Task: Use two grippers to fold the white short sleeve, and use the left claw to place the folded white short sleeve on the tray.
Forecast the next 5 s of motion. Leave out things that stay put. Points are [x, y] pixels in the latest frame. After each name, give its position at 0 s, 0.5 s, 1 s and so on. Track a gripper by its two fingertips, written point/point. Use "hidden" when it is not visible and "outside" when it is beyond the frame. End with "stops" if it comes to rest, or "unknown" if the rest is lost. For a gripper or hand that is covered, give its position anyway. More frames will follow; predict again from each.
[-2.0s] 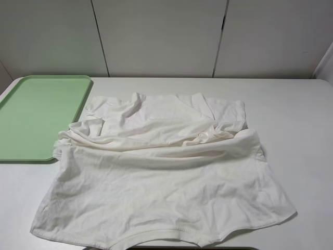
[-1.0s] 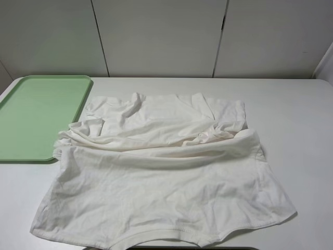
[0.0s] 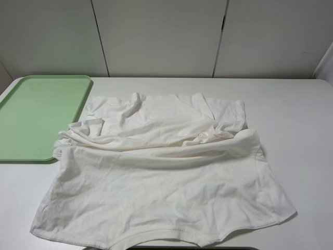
left gripper: outside [13, 108]/[20, 99] [25, 120]/[32, 111] [47, 143]/[54, 132] [64, 156]/[71, 145] [78, 161]/[84, 151] [88, 166]/[93, 156] [92, 176]/[97, 164] [84, 187]/[88, 175] [77, 183]/[83, 173] [73, 181]/[81, 173]
right gripper: outside [256, 103]/[251, 94] [253, 116]/[244, 109] [248, 140]/[232, 135] [244, 153]/[227, 150] [241, 159]/[228, 157] [243, 165]/[231, 164] [252, 171]/[241, 170] [251, 172]/[240, 170] [251, 172]/[239, 168] [247, 171]/[234, 154]

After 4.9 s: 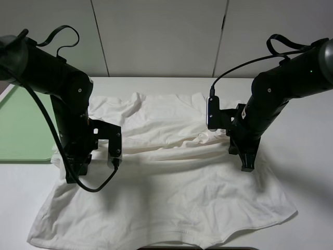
white short-sleeve shirt: [160, 175] [160, 173] [161, 160] [165, 123] [168, 86] [169, 58] [166, 65] [174, 66] [180, 78] [182, 101] [184, 116]
left gripper: [73, 182]/[81, 174] [72, 176]/[81, 167] [60, 159]/[75, 146] outside outside outside outside outside outside outside outside
right gripper: [247, 171]/[234, 154] [247, 171]/[234, 154] [255, 151]/[239, 130] outside outside outside outside outside outside outside outside

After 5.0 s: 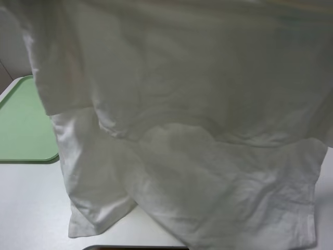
white short-sleeve shirt: [184, 116] [191, 116] [198, 117] [201, 123] [203, 134] [204, 144] [205, 151] [206, 153] stops
left gripper: outside outside [118, 84]/[120, 70] [121, 92]/[122, 79] [123, 106]/[123, 97] [123, 126]/[123, 119] [124, 138]/[125, 131] [128, 140]/[129, 132] [136, 142]/[135, 133] [138, 135]/[137, 125] [119, 110]/[121, 102]
right gripper: outside outside [278, 73]/[275, 44] [281, 86]/[279, 61] [289, 109]/[285, 94] [297, 125]/[291, 118] [300, 135]/[296, 130] [297, 141]/[296, 134] [292, 147]/[292, 138] [290, 142]/[288, 133] [297, 119]/[292, 112]

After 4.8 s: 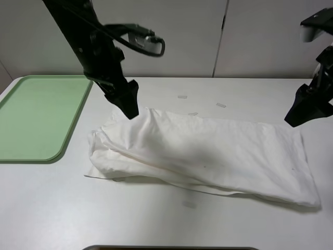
left gripper: [133, 118]/[134, 110] [90, 94]/[95, 85] [14, 169]/[18, 158] outside outside outside outside outside outside outside outside
right gripper: [291, 126]/[286, 119] [310, 106]/[304, 96] [306, 102]/[300, 93] [304, 101]/[297, 91] [301, 99]/[295, 88] [296, 105]/[305, 96] [290, 113]/[317, 105] [285, 121]/[330, 115] [285, 145]/[329, 144] [282, 163]/[320, 168] [280, 166]/[318, 171]

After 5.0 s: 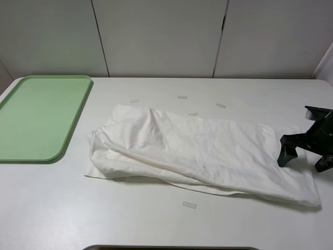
white short-sleeve shirt: [204, 155] [206, 154] [213, 150] [239, 137] [247, 135] [253, 134] [250, 136] [243, 137] stops
right gripper: [280, 166]/[318, 171] [288, 166]/[299, 165] [299, 153]/[308, 150] [328, 113]/[331, 112] [329, 106]/[332, 105] [328, 101]/[332, 100] [305, 104]/[310, 102] [274, 112]/[293, 105] [266, 111]/[304, 99] [274, 103]/[318, 89] outside

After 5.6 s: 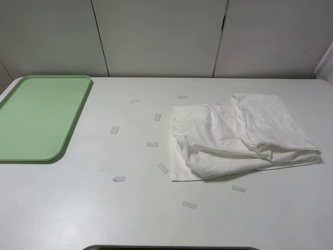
left gripper: outside outside outside outside outside outside outside outside [9, 93]/[17, 93] [63, 108]/[86, 110] [117, 123]/[156, 127]

